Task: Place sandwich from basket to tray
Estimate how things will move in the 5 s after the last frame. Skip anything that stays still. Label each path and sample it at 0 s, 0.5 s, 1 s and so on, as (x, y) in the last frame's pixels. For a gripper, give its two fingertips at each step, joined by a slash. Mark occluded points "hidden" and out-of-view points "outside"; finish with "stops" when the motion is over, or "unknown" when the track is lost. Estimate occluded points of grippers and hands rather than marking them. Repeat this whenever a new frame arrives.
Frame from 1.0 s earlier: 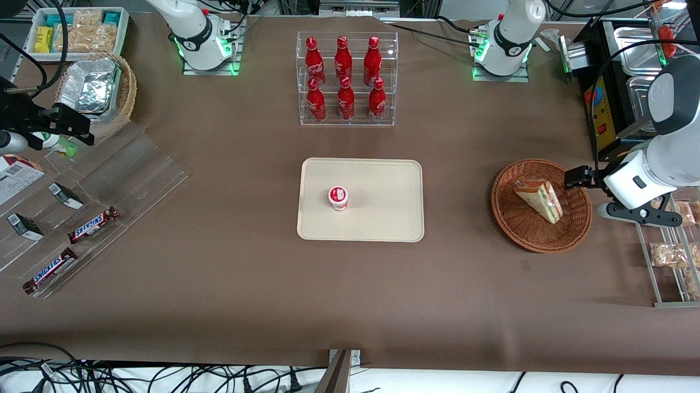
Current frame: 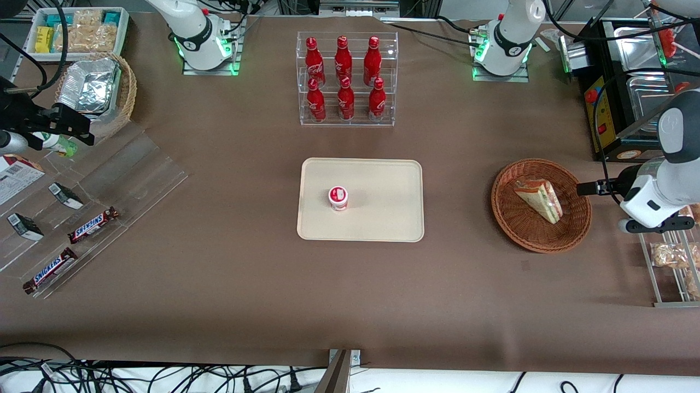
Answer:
wrapped triangular sandwich: (539, 200) (539, 200) (539, 200) (539, 200) (539, 200) (540, 198) (529, 194) (501, 191) (454, 192) (412, 193) (401, 193)
gripper: (580, 190)/(617, 186) (567, 200)/(598, 187) (551, 205)/(574, 186) (539, 202)/(561, 183) (534, 198)/(550, 184) (538, 195)/(546, 188) (535, 189)/(545, 182) (499, 181)/(510, 175) (442, 177)/(455, 175) (405, 180)/(418, 179) (393, 180)/(405, 179)

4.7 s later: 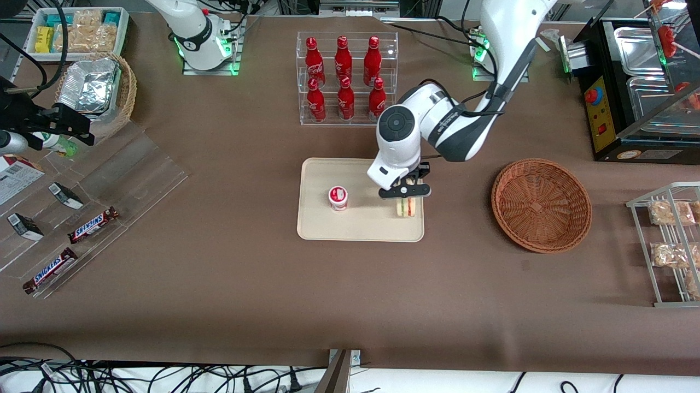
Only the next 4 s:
gripper: (398, 181)/(410, 180) (390, 181)/(402, 180) (390, 184)/(402, 182) (384, 190)/(402, 187) (380, 193)/(409, 189) (411, 208)/(443, 199) (444, 214)/(478, 206) (497, 208)/(536, 207) (534, 209)/(571, 213)

